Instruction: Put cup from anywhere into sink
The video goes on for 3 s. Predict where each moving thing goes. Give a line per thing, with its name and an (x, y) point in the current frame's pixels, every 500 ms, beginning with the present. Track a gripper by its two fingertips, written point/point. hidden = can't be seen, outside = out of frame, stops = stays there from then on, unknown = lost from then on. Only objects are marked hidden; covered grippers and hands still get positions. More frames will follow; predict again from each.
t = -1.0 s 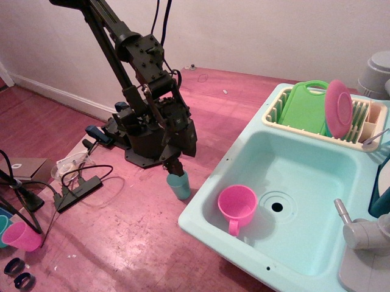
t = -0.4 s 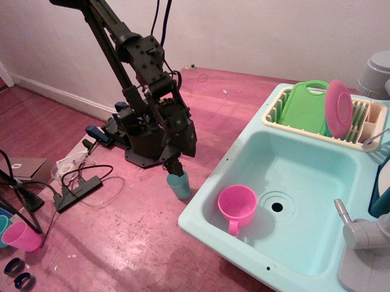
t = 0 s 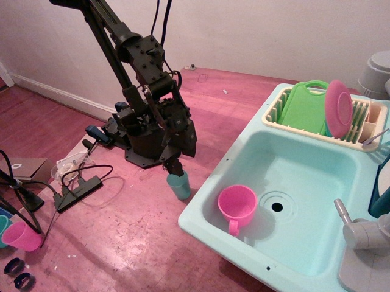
small teal plastic cup: (179, 185) (179, 185) (182, 189) (190, 184) (196, 179) (226, 139) (311, 163)
black robot gripper: (177, 176)/(182, 173) (179, 179)/(184, 176) (178, 188)/(185, 183) (188, 179)/(195, 179) (197, 176)/(203, 177) (225, 131)/(233, 131) (307, 155)/(316, 156)

